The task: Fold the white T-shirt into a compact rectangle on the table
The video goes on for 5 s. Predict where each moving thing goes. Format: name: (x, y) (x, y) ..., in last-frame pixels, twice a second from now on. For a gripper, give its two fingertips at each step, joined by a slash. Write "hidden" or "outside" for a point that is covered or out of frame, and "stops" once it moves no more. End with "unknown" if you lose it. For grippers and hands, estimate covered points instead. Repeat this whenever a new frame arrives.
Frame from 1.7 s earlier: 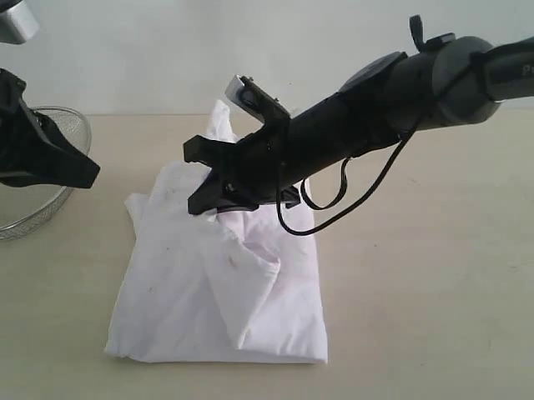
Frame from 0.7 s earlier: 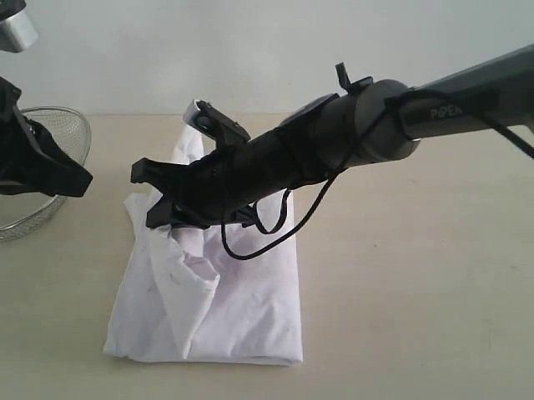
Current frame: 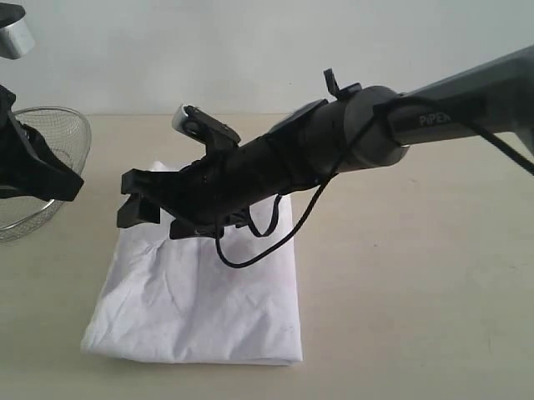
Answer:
robot's left gripper: (73, 188)/(76, 190) (73, 188)/(76, 190) (134, 227)/(136, 228) (211, 209)/(213, 210) (220, 209)/(223, 210) (140, 169)/(143, 169) (176, 182)/(179, 183) (151, 233)/(154, 235) (131, 230)/(134, 231) (167, 227)/(170, 229) (148, 278)/(150, 279)
robot's right gripper: (117, 218)/(164, 231) (142, 192)/(146, 193) (251, 189)/(251, 190) (322, 212)/(322, 212) (321, 219)/(322, 219) (321, 220)/(322, 220) (309, 234)/(309, 234) (279, 258)/(279, 258) (279, 258)/(279, 258) (260, 262)/(260, 262) (272, 304)/(273, 304)

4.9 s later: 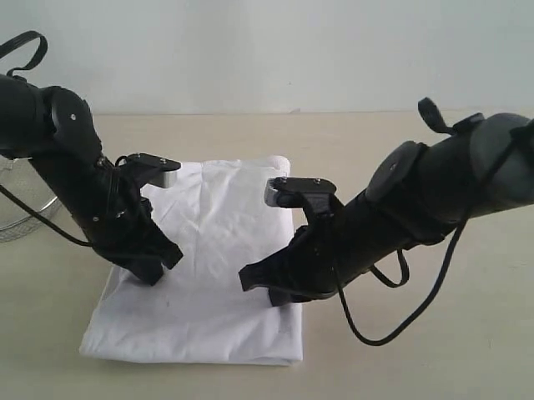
robot's left gripper: (156, 277)/(158, 279) (138, 271)/(140, 273) (147, 263)/(150, 265) (132, 309)/(134, 310) (127, 321)/(129, 322) (127, 320)/(130, 321) (129, 305)/(132, 306) (129, 301)/(132, 302) (130, 302)/(133, 304) (120, 341)/(123, 342) (145, 286)/(148, 287)
robot's right gripper: (270, 299)/(270, 299) (268, 292)/(268, 292) (245, 214)/(245, 214) (265, 226)/(265, 226) (261, 202)/(262, 202) (269, 190)/(269, 190) (285, 181)/(285, 181) (276, 240)/(277, 240) (282, 256)/(282, 256) (272, 288)/(272, 288) (307, 229)/(334, 238)

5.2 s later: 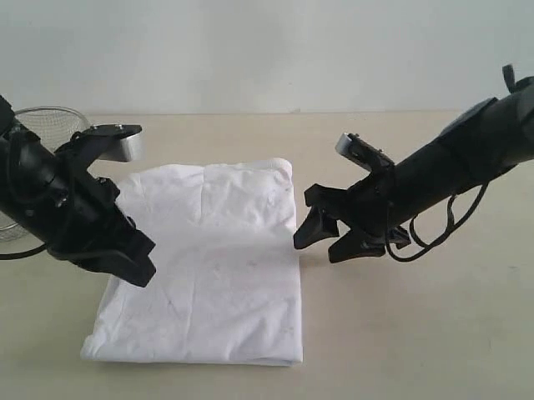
white T-shirt: (205, 266) (205, 266) (205, 266) (193, 267) (182, 268) (201, 262) (245, 251) (319, 212) (356, 209) (387, 203) (400, 195)
robot's left gripper: (148, 277)/(150, 279) (146, 270)/(149, 272) (144, 271)/(147, 272) (144, 271)/(147, 272) (144, 271)/(147, 272) (145, 271)/(148, 273) (140, 249)/(143, 251) (136, 242)/(139, 244) stops
robot's right gripper: (291, 244)/(324, 258) (282, 242)/(313, 259) (256, 247)/(288, 264) (241, 246)/(273, 263) (232, 257)/(256, 271) (263, 255)/(264, 256) (311, 237)/(312, 238) (370, 188)/(371, 189) (414, 198)/(416, 199) (443, 199)/(445, 200) (452, 176)/(453, 177)

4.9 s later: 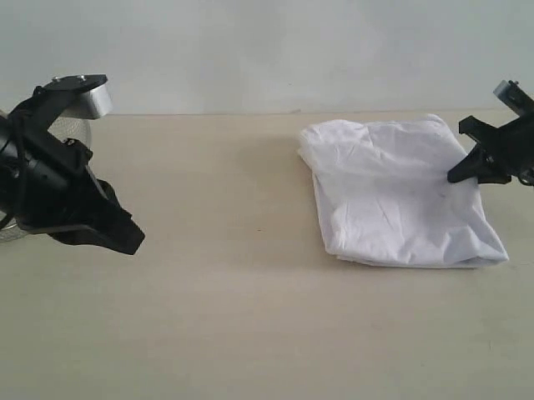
robot's left gripper: (136, 243)/(139, 244) (136, 243)/(139, 244) (136, 243)/(139, 244) (136, 243)/(139, 244) (137, 236)/(140, 237) (139, 235)/(142, 236) (144, 229)/(147, 230) (151, 213)/(154, 214) (153, 207)/(156, 207) (100, 132)/(103, 134) outside
robot's right gripper: (451, 179)/(452, 180) (449, 185)/(450, 186) (431, 168)/(464, 194) (466, 149)/(488, 164) (443, 171)/(444, 171) (461, 201)/(461, 201) (477, 127)/(477, 127) (489, 184)/(489, 184) (493, 206)/(493, 206) stops

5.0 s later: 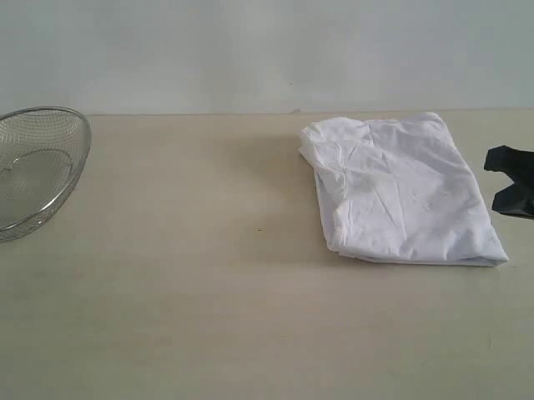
robot's right gripper: (494, 205)/(495, 205) (495, 205)/(495, 205) (495, 205)/(495, 205) (495, 205)/(495, 205) (495, 205)/(495, 205) outside outside outside outside outside outside

